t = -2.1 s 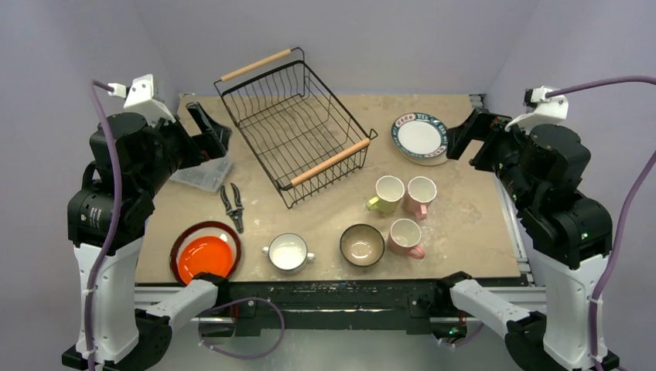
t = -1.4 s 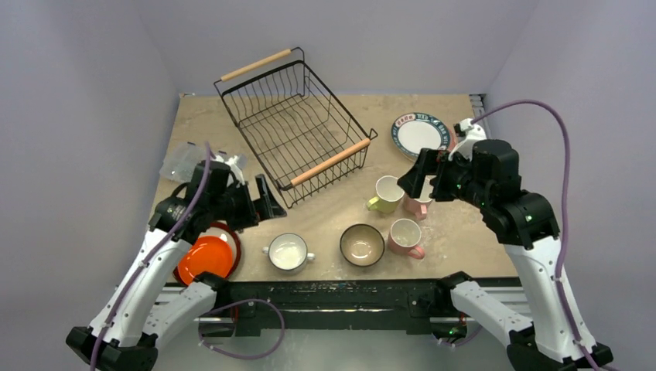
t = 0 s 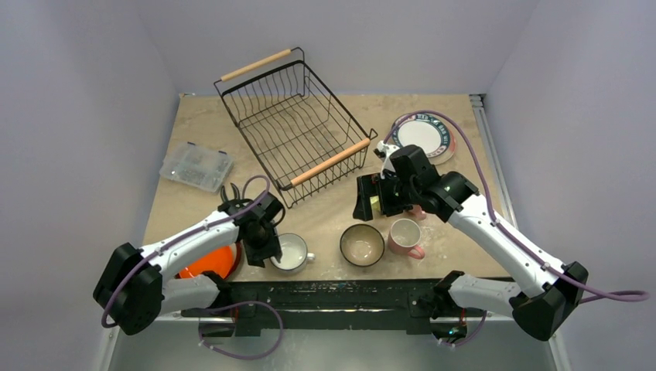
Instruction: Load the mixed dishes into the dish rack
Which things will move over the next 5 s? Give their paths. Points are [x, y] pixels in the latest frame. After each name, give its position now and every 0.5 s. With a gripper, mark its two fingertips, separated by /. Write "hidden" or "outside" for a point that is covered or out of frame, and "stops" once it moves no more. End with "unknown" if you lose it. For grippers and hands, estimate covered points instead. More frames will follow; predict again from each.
white two-handled soup bowl: [288, 253] [288, 255] [291, 236] [299, 190] [307, 157] [311, 144] [314, 130] [324, 96] [323, 106] [324, 130] [329, 142]
robot's left gripper: [266, 265]/[277, 261] [274, 267]/[275, 267] [274, 254]/[276, 254] [286, 199]/[287, 199] [305, 144]/[307, 144] [310, 132]/[311, 132] [306, 126]/[308, 127] [260, 145]/[285, 143] [236, 151]/[266, 151] stops
robot's right gripper: [354, 215]/[380, 208] [356, 214]/[382, 208] [355, 213]/[381, 208] [336, 190]/[357, 185] [322, 169]/[330, 171] [331, 159]/[332, 163] [330, 161]/[330, 161] [333, 118]/[334, 118] [337, 113]/[339, 113] [333, 144]/[334, 143] [341, 149]/[342, 149]

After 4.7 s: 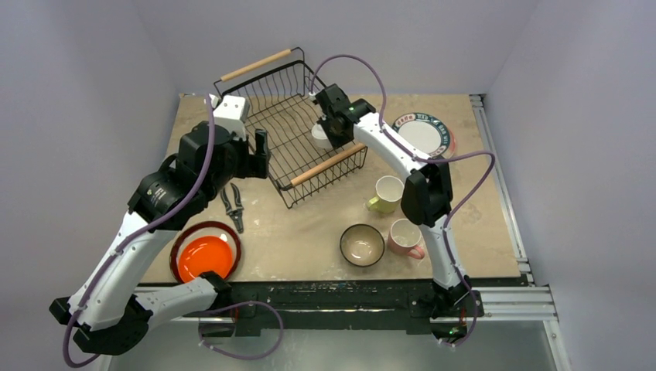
white two-handled soup bowl: [327, 137] [331, 146] [333, 152] [331, 157] [329, 161] [332, 160] [337, 157] stops
robot's left gripper: [236, 149]/[267, 153] [232, 148]/[263, 151] [230, 147]/[261, 150] [229, 147]/[260, 150] [229, 150]/[260, 152] [227, 152]/[258, 154] [227, 152]/[258, 154] [228, 185]/[256, 179] [261, 242]/[283, 231] [306, 245]/[330, 242] [332, 240]/[351, 241]
robot's right gripper: [338, 144]/[339, 143] [342, 151]/[343, 151] [344, 156]/[346, 154] [338, 157]/[349, 150] [300, 151]/[318, 140] [322, 160]/[338, 148] [324, 160]/[342, 147] [316, 128]/[346, 118] [348, 183]/[375, 174] [358, 201]/[384, 196] [373, 200]/[400, 199]

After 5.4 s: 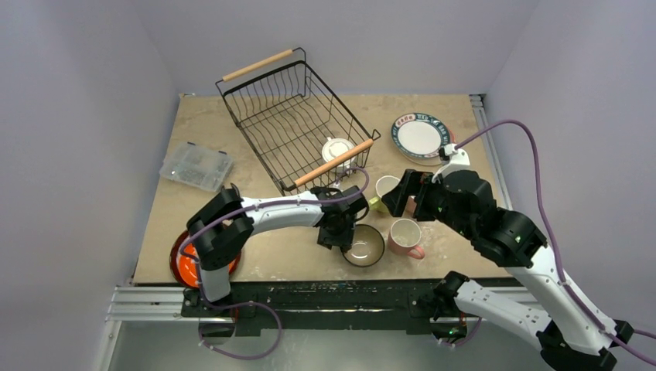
blue bowl with beige interior: [362, 245] [347, 237] [331, 229] [319, 219] [309, 188] [310, 170] [309, 159] [302, 148] [297, 134] [303, 127] [300, 144]
robot's left gripper: [333, 247]/[345, 249] [340, 248]/[342, 248] [314, 245]/[315, 246] [304, 225]/[305, 225] [300, 197]/[301, 197] [309, 181]/[310, 180] [309, 177]/[310, 176] [294, 166]/[302, 160] [248, 165]/[273, 156] [231, 173]/[261, 169] [237, 187]/[267, 184]
robot's right gripper: [381, 196]/[410, 197] [374, 196]/[404, 196] [361, 194]/[389, 193] [338, 196]/[362, 193] [321, 186]/[340, 187] [311, 170]/[328, 174] [309, 163]/[326, 166] [299, 150]/[313, 155] [292, 126]/[308, 134] [299, 128]/[320, 125] [289, 155]/[307, 144]

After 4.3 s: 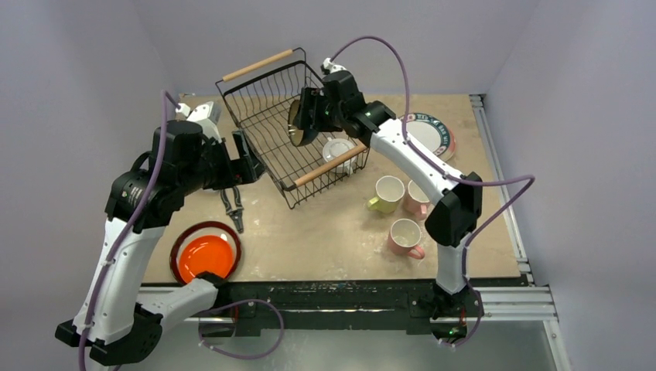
blue bowl with beige interior: [303, 122] [301, 138] [298, 155] [296, 170] [297, 176] [298, 182] [297, 185] [303, 183] [317, 178] [321, 175] [321, 174]
robot's left gripper: [234, 174]/[264, 168] [238, 183]/[268, 180] [235, 185]/[266, 182] [236, 182]/[266, 180] [234, 182]/[266, 179] [231, 182]/[262, 178] [233, 187]/[263, 180] [236, 187]/[266, 179] [239, 185]/[269, 178] [241, 184]/[271, 176] [260, 188]/[286, 176]
robot's right gripper: [296, 122]/[316, 122] [291, 143]/[311, 135] [295, 160]/[310, 146] [305, 165]/[319, 151] [305, 175]/[322, 157] [289, 175]/[312, 156] [275, 173]/[298, 157] [285, 179]/[307, 164] [304, 170]/[324, 158] [296, 167]/[320, 154] [328, 139]/[358, 132]

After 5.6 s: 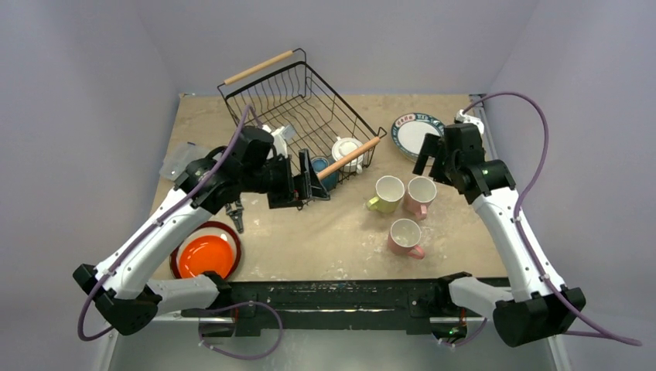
pink faceted mug: [419, 196] [419, 196] [418, 197] [419, 181] [415, 153] [365, 129] [346, 128] [332, 129] [314, 126] [297, 122] [288, 130]
robot's left gripper: [303, 204]/[328, 198] [287, 205]/[311, 197] [293, 192]/[317, 185] [296, 194]/[319, 187] [308, 188]/[326, 177] [327, 161]/[334, 150] [320, 134]/[324, 126] [324, 132]/[330, 128] [327, 137]/[335, 133] [289, 134]/[309, 123] [262, 124]/[288, 114]
robot's right gripper: [419, 166]/[451, 176] [424, 179]/[451, 189] [425, 195]/[434, 198] [428, 201]/[429, 201] [431, 155]/[432, 155] [361, 136]/[361, 137] [346, 135]/[346, 136] [335, 142]/[335, 143] [333, 145]/[333, 146] [364, 131]/[375, 147] [374, 138]/[394, 150]

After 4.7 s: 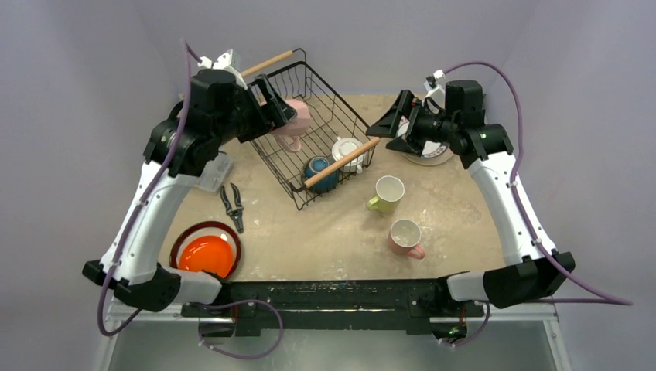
pink faceted mug: [288, 120] [288, 136] [289, 153] [290, 164] [290, 170] stops
yellow-green mug: [387, 194] [387, 194] [387, 194] [387, 194] [387, 194] [387, 194] [387, 194] [387, 194] [387, 195] [392, 178] [367, 146]
robot's left gripper: [268, 124]/[292, 113] [269, 126]/[294, 118] [276, 147]/[299, 140] [279, 162]/[301, 155] [279, 168]/[300, 160] [276, 172]/[303, 162] [267, 167]/[297, 157] [273, 168]/[303, 157] [287, 212]/[311, 200] [319, 188]/[335, 173] [338, 158]/[347, 145]
robot's right gripper: [368, 131]/[385, 144] [380, 140]/[403, 151] [384, 140]/[407, 151] [383, 145]/[406, 155] [383, 149]/[405, 159] [391, 164]/[416, 172] [395, 182]/[420, 189] [390, 192]/[408, 196] [396, 198]/[400, 199] [405, 186]/[405, 186] [376, 147]/[376, 147]

